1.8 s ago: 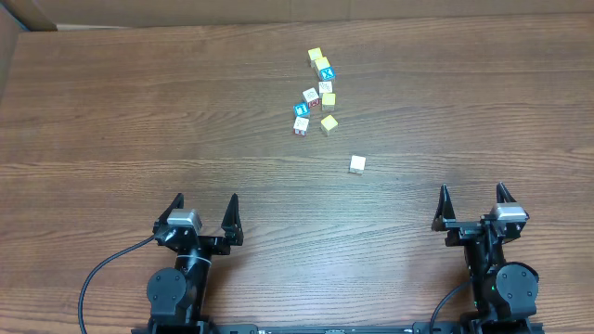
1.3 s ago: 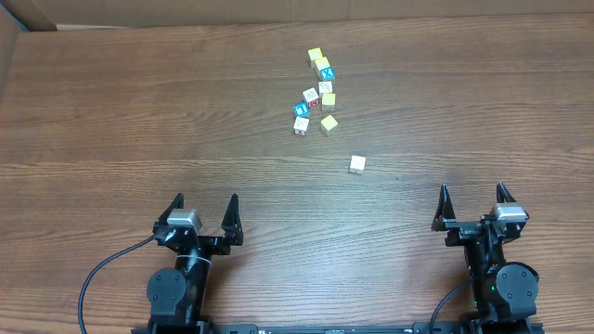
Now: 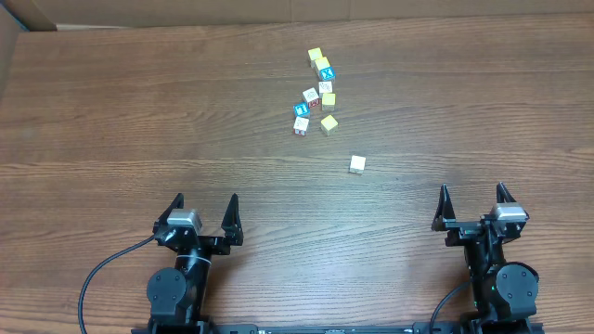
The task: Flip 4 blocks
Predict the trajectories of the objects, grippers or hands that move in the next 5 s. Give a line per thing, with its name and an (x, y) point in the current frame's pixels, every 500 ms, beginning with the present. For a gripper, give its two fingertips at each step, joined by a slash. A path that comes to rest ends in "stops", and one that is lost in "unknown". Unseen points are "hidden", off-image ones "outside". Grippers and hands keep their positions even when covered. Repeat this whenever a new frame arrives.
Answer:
robot's left gripper: (185, 196)/(232, 197) (185, 196)/(232, 197) (184, 196)/(231, 197) (183, 196)/(230, 196) (183, 196)/(229, 196) (181, 195)/(229, 197) (167, 186)/(221, 189) (184, 151)/(236, 158) (196, 110)/(247, 115) (230, 116)/(230, 116) (230, 137)/(231, 137)

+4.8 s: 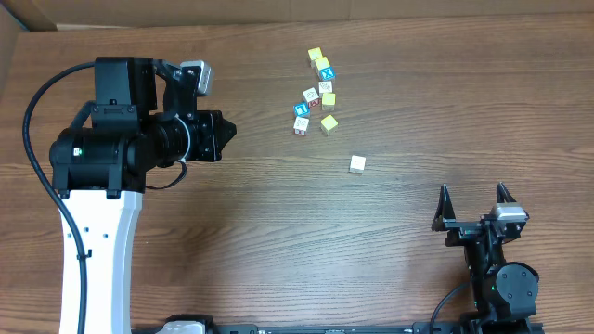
robot's left gripper: (231, 130)/(231, 130) (209, 141)/(249, 135) (229, 138)/(231, 138) (231, 151)/(231, 151) (231, 180)/(231, 180) (229, 187)/(230, 187) (229, 186)/(230, 185) (228, 186)/(231, 185) (208, 191)/(252, 171) stops
robot's right gripper: (444, 187)/(497, 185) (444, 187)/(497, 185) (444, 187)/(497, 185) (444, 187)/(497, 185) (444, 187)/(497, 185) (432, 191)/(483, 182) (412, 203)/(456, 185) (434, 195)/(482, 177) (437, 142)/(488, 141) (383, 119)/(403, 126) (331, 135)/(363, 140)

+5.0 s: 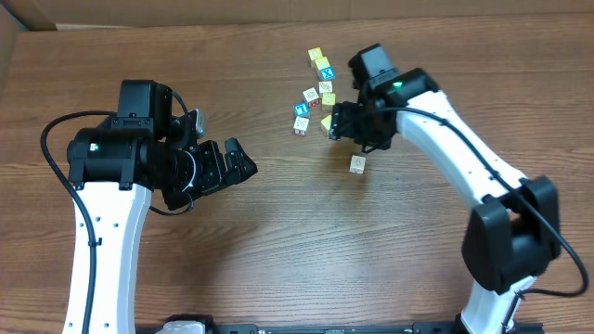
yellow wooden block: (329, 125) (329, 125) hidden hidden (330, 167) (341, 194) (341, 203) (352, 212) (349, 209) (343, 203) (338, 198)
robot's right gripper: (331, 135)/(363, 140) (316, 110)/(351, 107) (325, 126)/(343, 124) (331, 121)/(341, 120) (325, 169)/(336, 168) (336, 194)/(347, 194) (324, 191)/(355, 194) (331, 197)/(363, 200) (346, 213)/(360, 214) (332, 202)/(344, 203) (327, 199)/(354, 201)

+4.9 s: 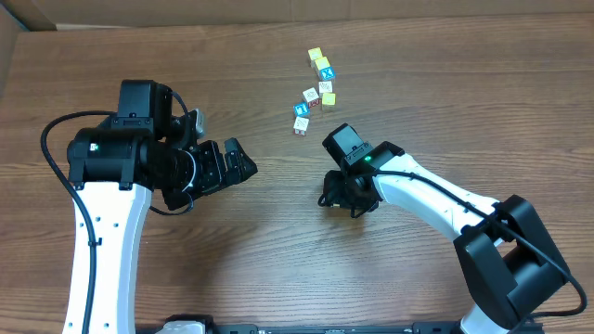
robot's right gripper: (328, 199)/(352, 202) (338, 169)/(365, 173) (345, 160)/(371, 165) (362, 162)/(371, 164) (346, 172)/(386, 180) (359, 182)/(376, 185) (373, 199)/(374, 199) (365, 197)/(367, 198) (360, 193)/(366, 193) (361, 193)/(367, 193) (359, 145)/(401, 150)

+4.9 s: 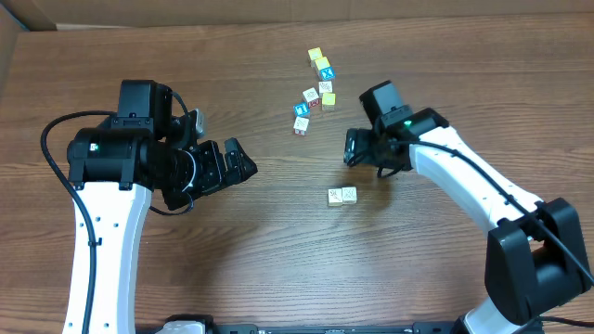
white block with red side: (301, 126) (301, 126) (301, 126) (301, 126) (301, 126) (301, 126) (301, 126) (301, 126) (299, 129) (293, 131) (290, 138)
robot's left gripper: (208, 190)/(252, 170) (208, 190)/(252, 170) (209, 184)/(252, 161) (221, 181)/(258, 161) (251, 132)/(289, 119) (281, 116)/(299, 111) (290, 122)/(320, 120) (295, 122)/(311, 122) (298, 131)/(300, 131) (293, 134)/(295, 134) (282, 138)/(285, 137)
robot's right gripper: (352, 151)/(389, 155) (418, 126)/(461, 139) (428, 125)/(471, 139) stops

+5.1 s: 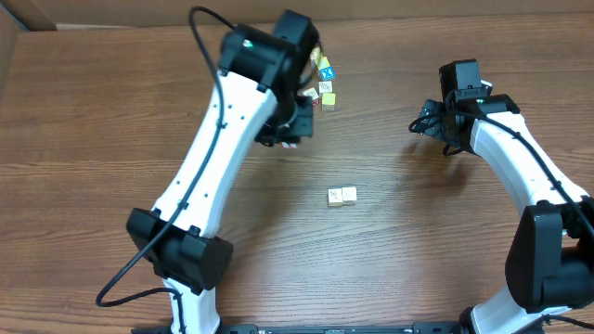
white block with red side: (290, 139) (300, 171) (303, 190) (308, 201) (316, 208) (316, 208) hidden hidden (318, 201) stops
robot's left gripper: (290, 142)/(293, 142) (301, 176)/(304, 176) (303, 189)/(306, 189) (305, 199)/(313, 199) (299, 202)/(313, 202) (291, 201)/(291, 201) (309, 228)/(309, 228) (313, 223)/(313, 223) (300, 206)/(300, 206) (303, 199)/(303, 199) (303, 199)/(303, 199)

